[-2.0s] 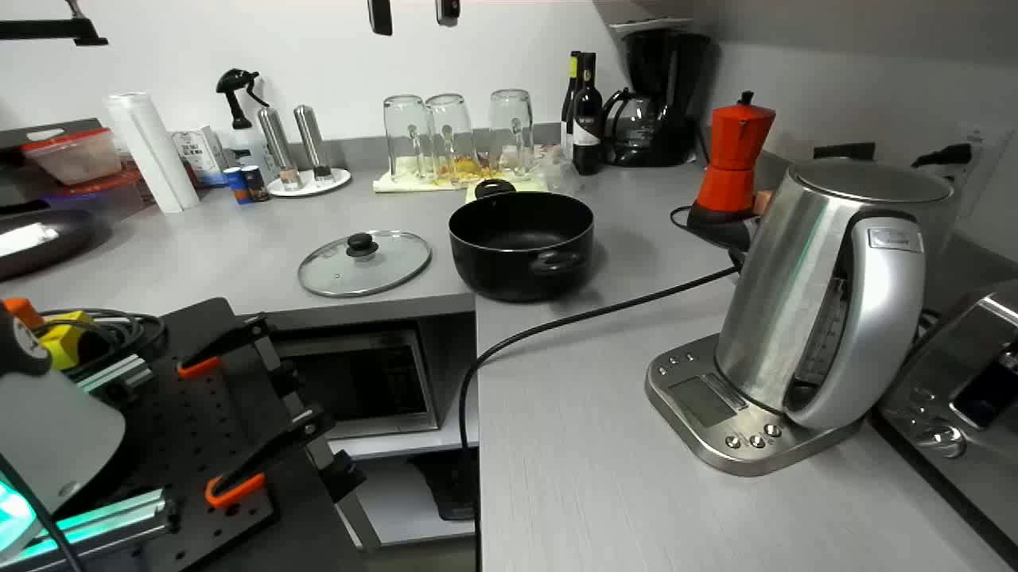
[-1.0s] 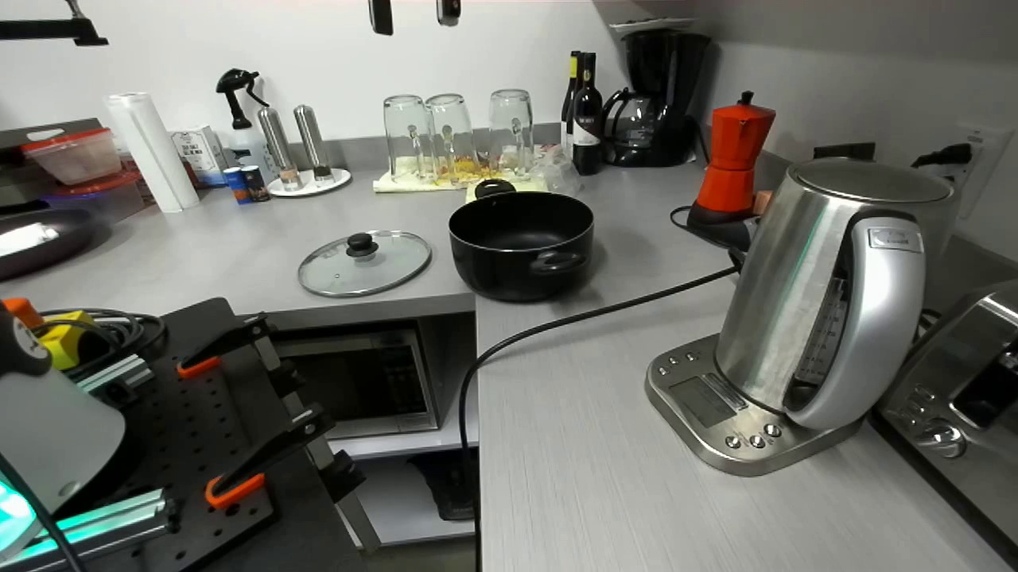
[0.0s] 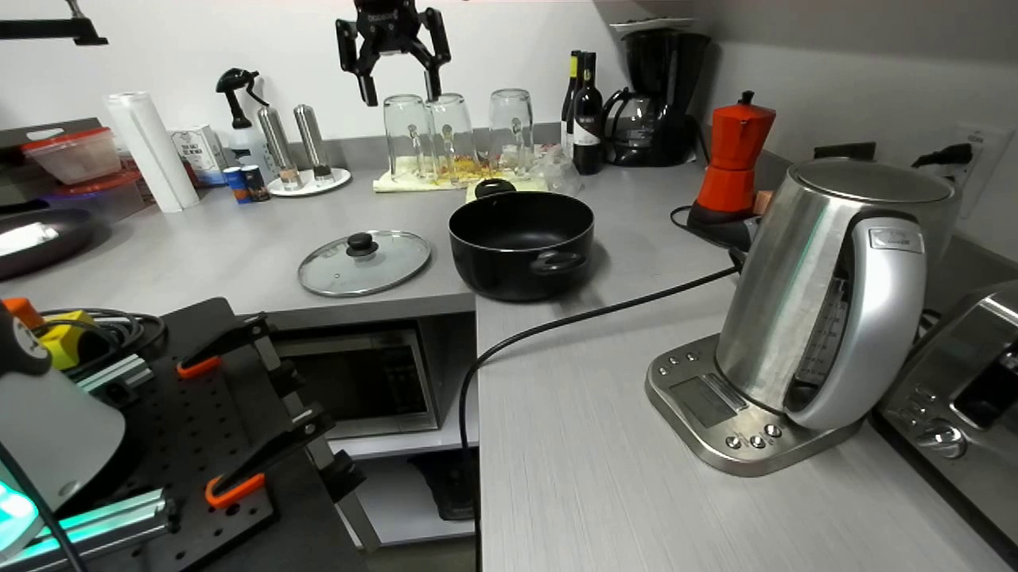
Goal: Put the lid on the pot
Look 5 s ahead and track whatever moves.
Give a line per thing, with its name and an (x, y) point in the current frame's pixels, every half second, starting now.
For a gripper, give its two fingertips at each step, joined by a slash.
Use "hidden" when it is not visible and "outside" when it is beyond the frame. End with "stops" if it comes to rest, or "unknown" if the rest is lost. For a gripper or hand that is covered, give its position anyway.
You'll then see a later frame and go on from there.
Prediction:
gripper: (434, 102)/(378, 107) (420, 139)/(366, 144) (417, 167)/(367, 174) (403, 196)/(355, 202) (383, 215)/(337, 221) (383, 234)/(338, 239) (390, 238)/(346, 243) (390, 241)/(346, 246) (388, 245)/(350, 250) (384, 241)/(361, 245) (386, 239)/(363, 243)

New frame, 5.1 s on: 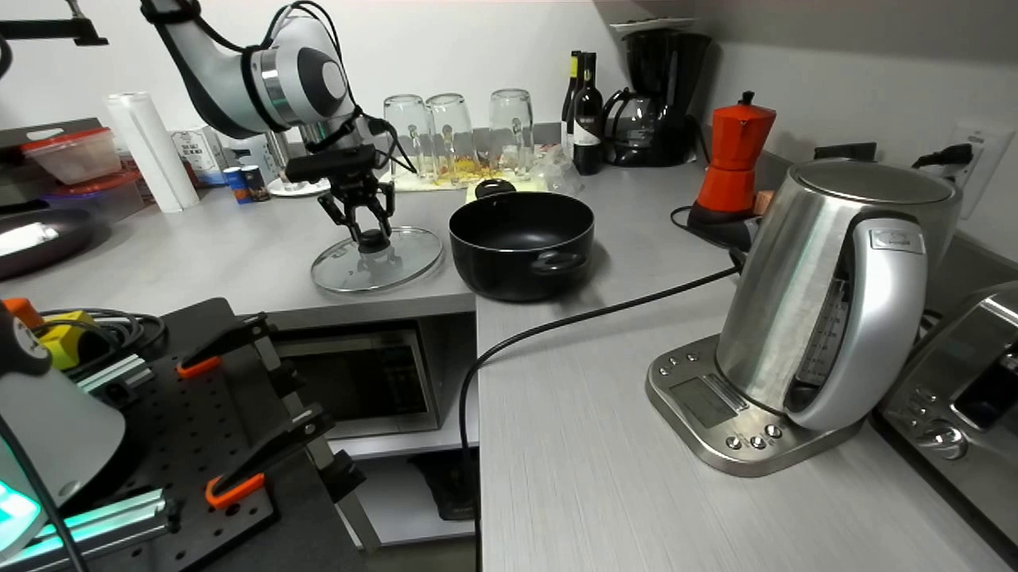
glass lid with black knob: (377, 259) (370, 223) (382, 186) (425, 164) (470, 150) (502, 148) (520, 173) (519, 187) (523, 194) (526, 201) (525, 208)
gripper: (386, 237)/(363, 241) (378, 200)/(355, 205) (390, 160)/(367, 167) (433, 137)/(408, 143) (481, 124)/(453, 129) (517, 121)/(488, 125) (534, 150)/(507, 152) (534, 164)/(506, 165) (537, 171)/(510, 173) (540, 177)/(513, 179) (538, 188)/(512, 190)

